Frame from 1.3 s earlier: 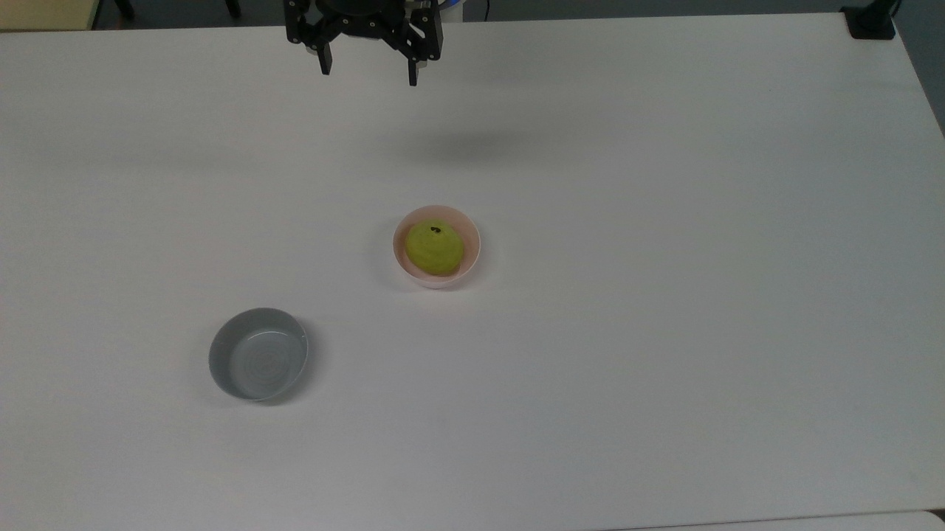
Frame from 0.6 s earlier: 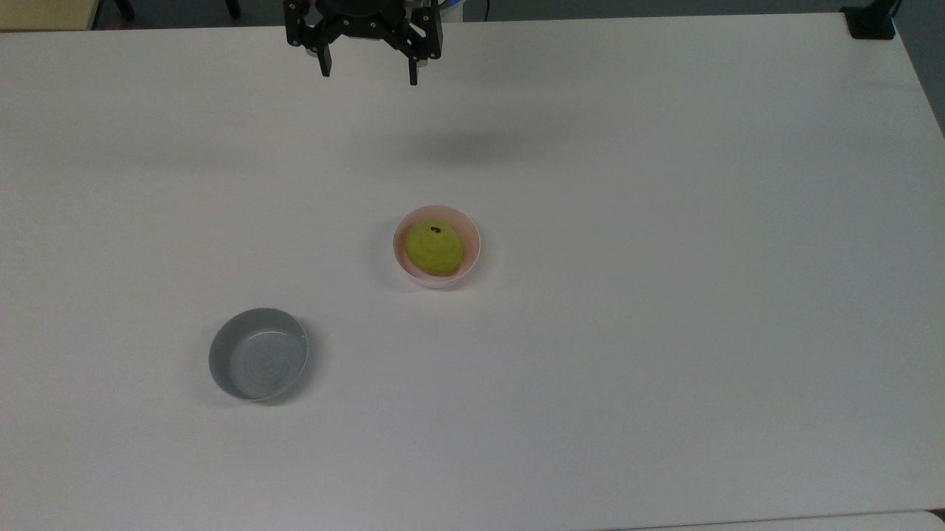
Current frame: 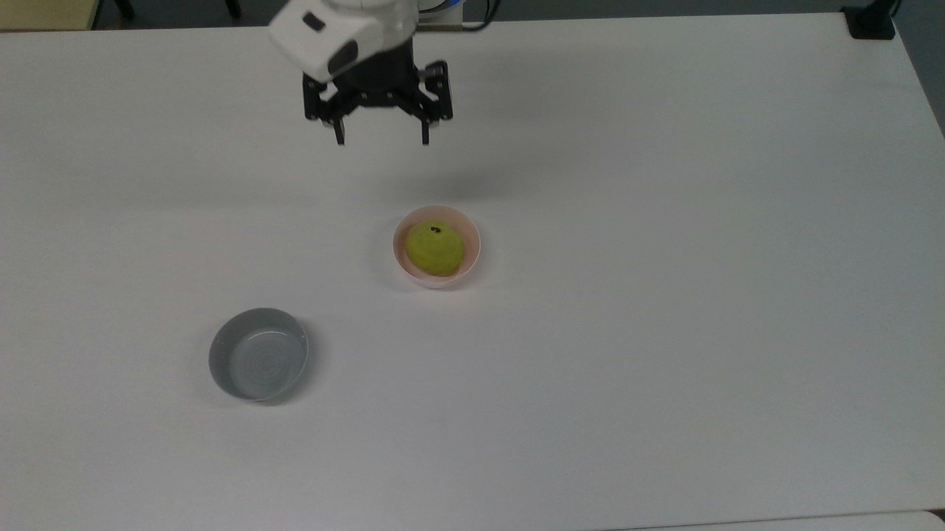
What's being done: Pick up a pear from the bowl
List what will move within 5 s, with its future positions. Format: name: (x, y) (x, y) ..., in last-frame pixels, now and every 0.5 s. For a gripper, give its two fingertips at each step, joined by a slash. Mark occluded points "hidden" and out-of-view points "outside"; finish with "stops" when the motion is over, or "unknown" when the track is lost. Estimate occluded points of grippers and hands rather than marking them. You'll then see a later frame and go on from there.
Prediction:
green pear: (434, 248) (434, 248) (434, 248) (433, 248) (432, 247) (404, 230) (345, 202) (276, 247) (281, 268) stops
black two-finger gripper: (341, 145)/(425, 145) (384, 218)/(460, 213) (399, 246)/(467, 239) (401, 253)/(463, 246) (403, 252)/(461, 246) (374, 233)/(435, 229) (312, 203)/(378, 202) (243, 248)/(306, 248) (242, 268)/(311, 268) (259, 244)/(338, 245) (291, 212)/(372, 215)

